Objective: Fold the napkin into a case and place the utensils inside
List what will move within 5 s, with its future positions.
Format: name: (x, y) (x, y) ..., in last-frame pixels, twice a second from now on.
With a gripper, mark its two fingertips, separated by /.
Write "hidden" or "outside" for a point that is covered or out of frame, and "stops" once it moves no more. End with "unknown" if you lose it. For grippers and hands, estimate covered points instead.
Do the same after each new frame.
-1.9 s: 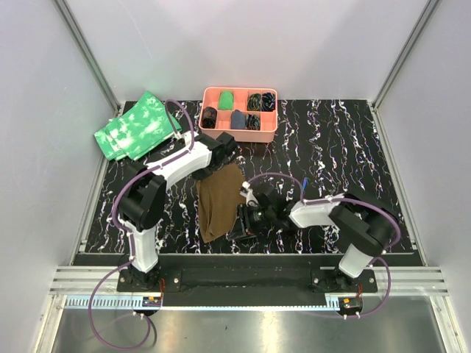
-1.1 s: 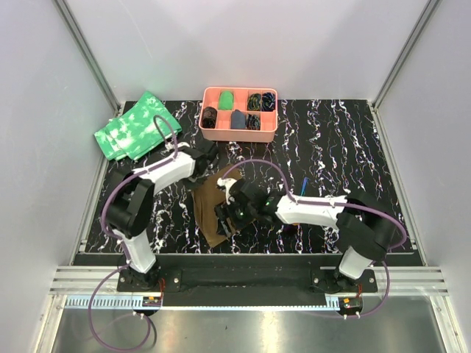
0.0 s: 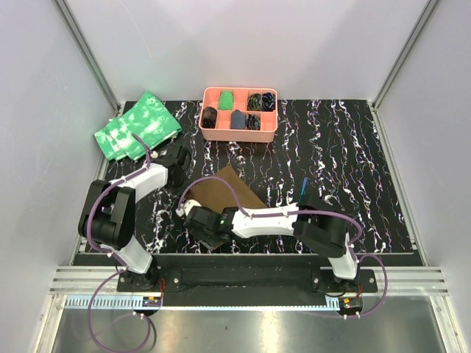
brown cloth napkin: (224, 208) (218, 209) (215, 214) (225, 218) (230, 220) stops
robot's left gripper: (186, 193)/(186, 193) (184, 189)/(184, 189) (188, 183)/(188, 183) (198, 185)/(198, 185) (207, 189)/(207, 189) (208, 186)/(208, 186) (210, 185)/(210, 185) (209, 188)/(209, 188) (208, 189)/(208, 189) (211, 191)/(211, 191) (214, 186)/(214, 186)
robot's right gripper: (209, 242)/(216, 232) (200, 240)/(200, 240) (191, 236)/(191, 236) (206, 242)/(206, 242) (220, 246)/(220, 246) (224, 249)/(229, 249) (226, 239)/(239, 234) (230, 233)/(236, 229) (237, 229)/(239, 228) (240, 215)/(243, 215) (235, 209)/(238, 209)

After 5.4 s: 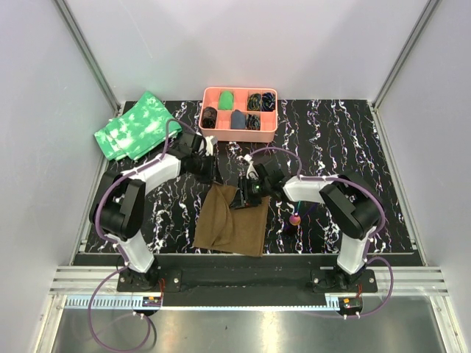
brown cloth napkin: (233, 220) (232, 220) (231, 219) (231, 218) (232, 210) (232, 210) (232, 210) (232, 210) (232, 210) (233, 211) (237, 213)
robot's left gripper: (220, 183)/(222, 183) (197, 177)/(217, 173) (182, 189)/(199, 184) (190, 224)/(202, 219) (181, 210)/(194, 203) (172, 193)/(183, 185) (170, 198)/(182, 190) (169, 202)/(182, 195) (157, 197)/(172, 188) (154, 200)/(170, 190) (178, 196)/(195, 187)
robot's right gripper: (231, 207)/(234, 207) (214, 203)/(219, 204) (225, 203)/(233, 204) (243, 208)/(250, 207) (242, 200)/(258, 196) (207, 205)/(226, 202) (199, 210)/(211, 208) (198, 214)/(210, 212) (198, 216)/(210, 213) (200, 221)/(214, 216) (208, 223)/(229, 215)

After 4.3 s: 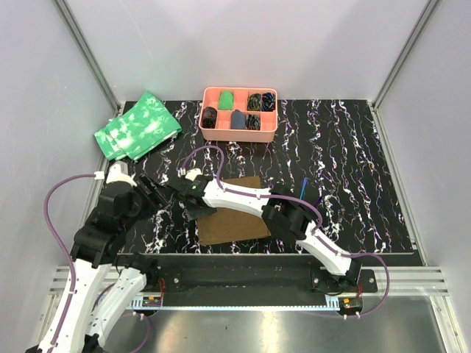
robot's left gripper: (156, 200)/(171, 190) (161, 191)/(177, 181) (188, 198)/(204, 191) (194, 195)/(206, 190) (199, 194)/(206, 191) (201, 194)/(205, 193) (203, 194)/(203, 194) (200, 195)/(200, 195) (197, 193)/(197, 193) (186, 194)/(186, 194) (197, 186)/(197, 186)
robot's right gripper: (197, 217)/(210, 213) (203, 225)/(223, 218) (221, 229)/(240, 222) (213, 230)/(230, 224) (211, 238)/(223, 233) (209, 251)/(221, 245) (213, 248)/(217, 246) (215, 245)/(215, 245) (212, 243)/(212, 243) (209, 248)/(209, 248) (226, 241)/(226, 241)

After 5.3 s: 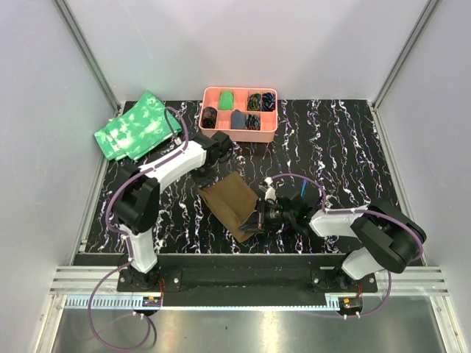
brown cloth napkin: (233, 207) (235, 206) (237, 205) (237, 203) (238, 204) (238, 205) (239, 207) stops
robot's left gripper: (201, 186)/(201, 186) (211, 184)/(211, 184) (215, 185)/(215, 185) (216, 186)/(216, 186) (217, 183)/(218, 183) (212, 176)/(228, 171) (219, 180)/(219, 180) (222, 183)/(222, 183) (223, 182)/(223, 182) (222, 180)/(225, 179) (227, 183)/(227, 183)
robot's right gripper: (240, 230)/(240, 230) (249, 230)/(249, 230) (252, 231)/(252, 231) (251, 221)/(262, 221) (249, 221)/(255, 221) (252, 226)/(252, 226) (254, 227)/(254, 227) (254, 227)/(254, 227) (254, 229)/(255, 229) (253, 220)/(257, 220) (251, 221)/(254, 221)

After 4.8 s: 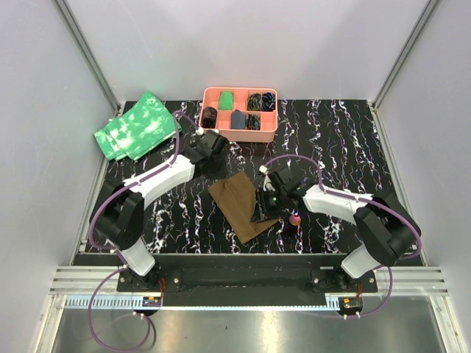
robot's left gripper: (225, 176)/(225, 176) (228, 190)/(228, 190) (232, 185)/(232, 185) (230, 184)/(234, 183) (245, 205)/(248, 205) (249, 216)/(261, 218) (258, 225)/(271, 229) (259, 231)/(270, 234) (256, 233)/(270, 237) (238, 230)/(249, 232) (231, 233)/(244, 235)
robot's right gripper: (252, 221)/(256, 221) (251, 226)/(254, 226) (249, 235)/(251, 235) (248, 209)/(260, 209) (265, 206)/(276, 208) (263, 229)/(266, 230) (274, 206)/(290, 213) (281, 199)/(297, 207) (279, 200)/(294, 207) (265, 207)/(274, 211) (248, 222)/(249, 222)

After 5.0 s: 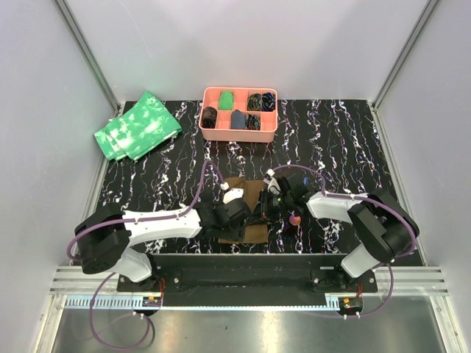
robot's left gripper: (231, 234)/(242, 236) (234, 238)/(241, 239) (239, 237)/(239, 237) (241, 236)/(241, 236) (243, 237)/(243, 237) (237, 236)/(243, 237) (227, 234)/(227, 234) (233, 234)/(233, 234) (229, 236)/(229, 236) (227, 237)/(227, 237) (221, 240)/(223, 239)
robot's right gripper: (247, 222)/(248, 223) (247, 227)/(247, 227) (247, 230)/(247, 230) (248, 231)/(248, 231) (243, 225)/(243, 225) (239, 230)/(239, 230) (238, 230)/(238, 230) (235, 219)/(235, 219) (223, 218)/(223, 218) (221, 215)/(221, 215) (220, 209)/(220, 209)

